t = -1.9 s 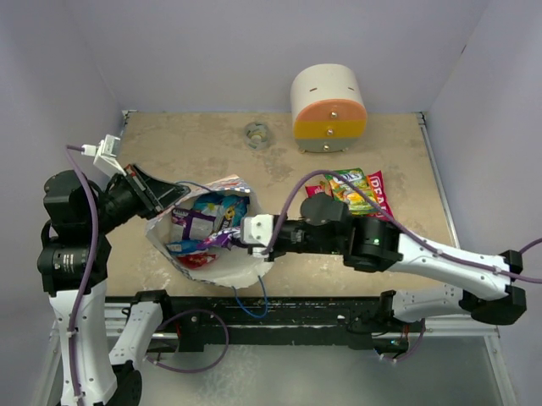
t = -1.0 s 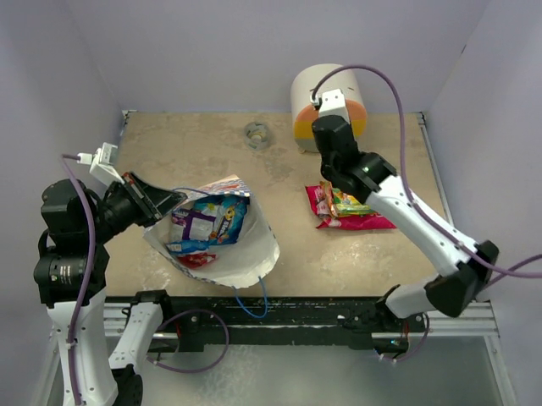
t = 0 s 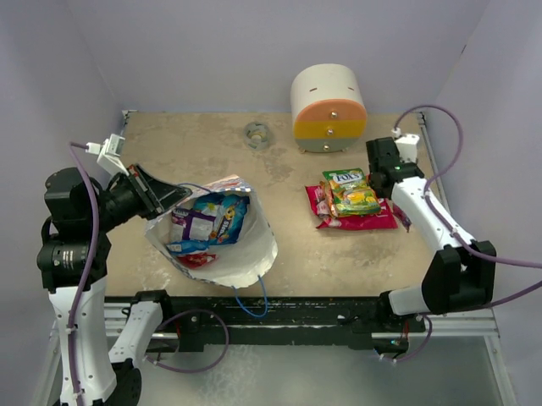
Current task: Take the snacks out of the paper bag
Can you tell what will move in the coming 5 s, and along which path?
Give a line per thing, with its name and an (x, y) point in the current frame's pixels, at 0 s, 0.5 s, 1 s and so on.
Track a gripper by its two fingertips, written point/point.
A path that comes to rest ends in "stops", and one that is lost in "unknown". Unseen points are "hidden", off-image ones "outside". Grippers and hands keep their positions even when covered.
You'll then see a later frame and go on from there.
checkered paper bag: (213, 233) (213, 233) (213, 233) (213, 233) (213, 233) (215, 236) (215, 240) stops
purple Fox's berries packet: (401, 211) (384, 206) (367, 201) (351, 195) stops
robot's right gripper: (410, 189)/(410, 189) (371, 174)/(371, 174) (354, 178)/(355, 178) (335, 185)/(347, 184) (326, 181)/(354, 178) (277, 195)/(297, 177) (214, 260)/(226, 239) (202, 247)/(219, 229) (200, 242)/(218, 225) (194, 236)/(208, 222) (190, 239)/(200, 229)

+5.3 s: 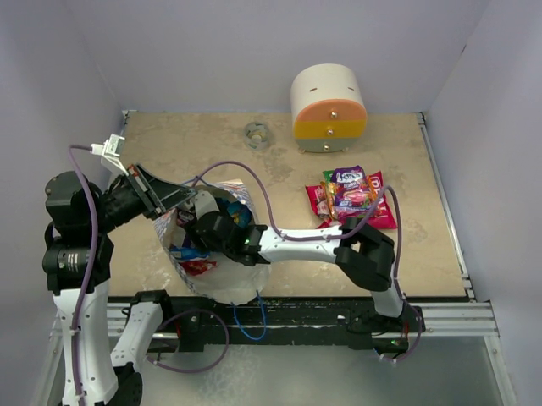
checkered paper bag: (213, 243) (213, 241) (213, 240) (211, 238) (211, 238) (209, 234) (206, 227) (206, 211) (212, 208) stops
purple packet with white labels: (194, 225) (196, 225) (198, 227) (200, 232) (200, 230) (189, 214) (193, 202) (220, 188) (288, 161) (316, 156) (334, 173)
blue snack bag: (223, 222) (223, 224) (221, 226) (216, 228) (213, 229) (211, 236) (211, 228) (201, 212) stops
small red packet: (197, 266) (201, 267) (207, 269) (214, 272) (215, 272) (217, 264) (221, 250) (217, 231) stops
blue M&M's packet: (189, 253) (193, 254) (198, 256) (203, 261) (204, 261) hidden hidden hidden hidden hidden hidden
robot's left gripper: (196, 189)/(196, 189) (194, 186)/(194, 186) (194, 186)/(194, 186) (194, 190)/(194, 190) (190, 185)/(190, 185) (168, 149)/(168, 149) (163, 129)/(163, 129) (185, 152)/(185, 152) (189, 162)/(189, 162) stops
robot's right gripper: (198, 235)/(216, 221) (191, 231)/(214, 218) (198, 233)/(222, 220) (185, 238)/(207, 226) (196, 230)/(198, 228) (194, 205)/(194, 205) (207, 181)/(207, 181) (232, 169)/(232, 169) (306, 144)/(306, 144) (337, 134)/(337, 134) (356, 163)/(356, 163)

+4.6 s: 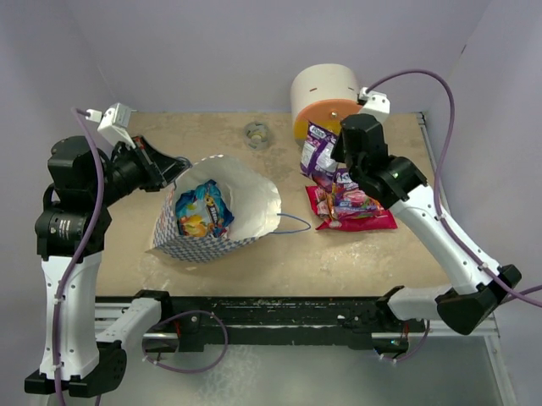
checkered paper bag: (215, 210) (215, 210) (214, 208) (215, 209) (215, 210) (215, 210) (215, 210) (208, 203) (195, 196) (198, 206) (204, 212)
purple Fox's berries packet: (351, 193) (352, 197) (352, 200) (352, 201) (352, 202) (352, 202) (352, 202) (352, 202) (352, 202) (352, 213) (349, 254)
purple packet with white labels: (322, 155) (339, 179) (351, 184) (351, 184) (350, 184) (351, 185) (351, 185) (351, 185) (351, 185) (352, 196) (351, 236)
blue snack bag: (202, 211) (202, 211) (202, 211) (203, 211) (203, 211) (203, 210) (204, 209) (201, 204) (196, 194) (202, 198) (206, 205)
small red packet: (218, 230) (218, 230) (218, 230) (218, 230) (218, 230) (219, 230) (219, 230) (219, 230) hidden (201, 229) (200, 238)
robot's left gripper: (188, 162)/(188, 162) (188, 160)/(188, 160) (191, 160)/(191, 160) (192, 161)/(192, 161) (191, 162)/(191, 162) (184, 156)/(184, 156) (181, 150)/(181, 150) (176, 125)/(176, 125) (183, 106)/(183, 106) (204, 161)/(204, 161) (210, 173)/(210, 173)
robot's right gripper: (341, 139)/(341, 139) (361, 170)/(361, 170) (378, 187)/(378, 187) (376, 185)/(377, 186) (375, 177)/(390, 184) (354, 160)/(378, 164) (279, 194)/(297, 196) (270, 214)/(270, 214) (240, 203)/(241, 203) (253, 221)/(261, 220) (270, 209)/(287, 195)

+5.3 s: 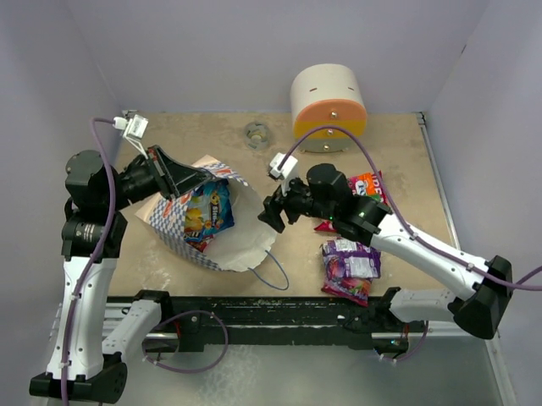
checkered paper bag: (207, 217) (207, 217) (207, 217) (207, 216) (208, 213) (219, 218) (225, 234) (221, 242) (215, 234) (214, 229) (214, 229)
blue snack bag: (207, 210) (207, 211) (206, 214) (206, 214) (206, 212) (221, 211) (225, 227) (220, 234) (222, 225) stops
small red packet: (200, 243) (198, 243) (195, 246) (195, 244) (199, 241) (213, 244) (214, 259) (207, 268) (209, 267) (214, 262) (217, 264)
robot's left gripper: (211, 174)/(211, 174) (212, 179)/(212, 179) (214, 188)/(214, 188) (212, 190)/(212, 190) (210, 194)/(210, 194) (202, 194)/(202, 194) (200, 186)/(200, 186) (200, 176)/(200, 176) (201, 179)/(201, 179) (202, 177)/(202, 177) (193, 170)/(193, 170)
robot's right gripper: (258, 215)/(272, 194) (228, 239)/(232, 214) (220, 231)/(221, 213) (215, 229)/(217, 209) (216, 216)/(216, 215) (227, 214)/(227, 214) (234, 236)/(234, 236) (231, 250)/(231, 245) (232, 252)/(228, 228) (233, 236)/(229, 216) (233, 226)/(233, 226)

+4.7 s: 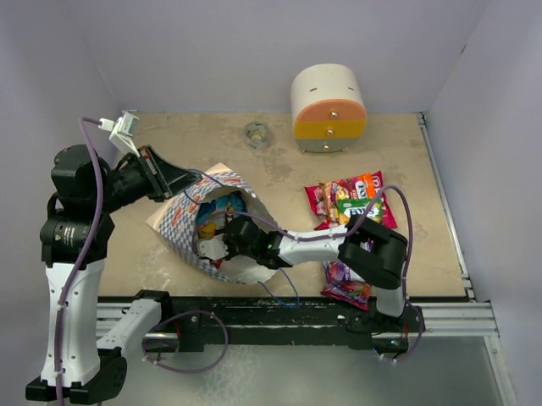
checkered paper bag: (213, 227) (214, 231) (213, 241) (210, 221) (209, 215) (210, 214) (210, 217) (212, 230) (214, 234) (215, 236) (217, 238)
blue snack bag: (220, 217) (220, 224) (217, 237) (216, 225) (262, 197) (320, 169) (350, 165) (351, 172) (351, 176) (351, 175) (354, 172)
small red packet: (215, 260) (218, 266) (223, 275) hidden (214, 216) (216, 214) (218, 217) (224, 226) stops
blue M&M's packet: hidden (194, 255) (195, 260) (198, 249) (198, 245) (198, 245) (198, 247) (196, 253) stops
robot's left gripper: (200, 175)/(200, 175) (186, 167)/(186, 167) (177, 165)/(177, 165) (179, 168)/(179, 168) (175, 167)/(175, 167) (169, 177)/(169, 177) (167, 183)/(167, 183) (170, 183)/(170, 183) (184, 184)/(184, 184) (190, 180)/(190, 180) (195, 186)/(195, 186)
robot's right gripper: (233, 232)/(231, 225) (230, 224)/(230, 224) (230, 219)/(230, 219) (226, 199)/(227, 199) (287, 173)/(287, 173) (350, 144)/(350, 144) (374, 159)/(374, 159) (371, 167)/(371, 167) (348, 192)/(350, 192) (332, 184)/(351, 188) (312, 201)/(332, 194)

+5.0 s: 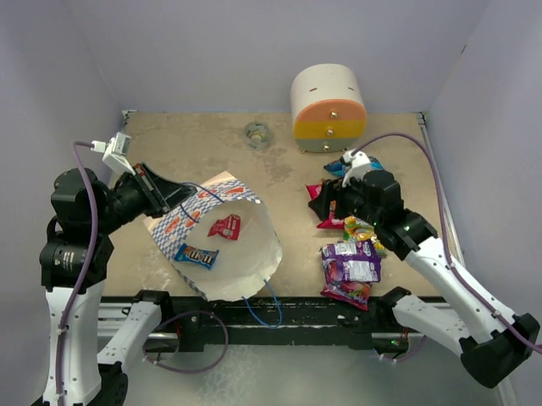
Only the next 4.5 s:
checkered paper bag: (217, 239) (217, 239) (216, 239) (215, 239) (213, 237) (212, 236) (215, 233) (232, 224) (245, 219) (234, 219)
small red packet: (225, 228) (225, 228) (225, 228) (225, 228) hidden hidden hidden hidden (217, 247) (211, 253)
blue M&M's packet: (196, 255) (196, 255) (196, 255) (196, 256) (195, 255) (197, 255) (201, 252) (203, 249) hidden (229, 236)
robot's left gripper: (195, 187)/(195, 187) (195, 192)/(195, 192) (196, 195)/(196, 195) (200, 196)/(200, 196) (200, 199)/(200, 199) (200, 201)/(200, 201) (198, 201)/(198, 201) (196, 200)/(196, 200) (195, 189)/(195, 189) (179, 161)/(179, 161)
robot's right gripper: (309, 203)/(328, 195) (251, 225)/(265, 203) (226, 269)/(225, 245) (217, 261)/(216, 245) (214, 239)/(219, 222) (217, 235)/(225, 216) (220, 227)/(223, 220) (224, 225)/(226, 222) (228, 250)/(229, 248) (217, 250)/(218, 247)

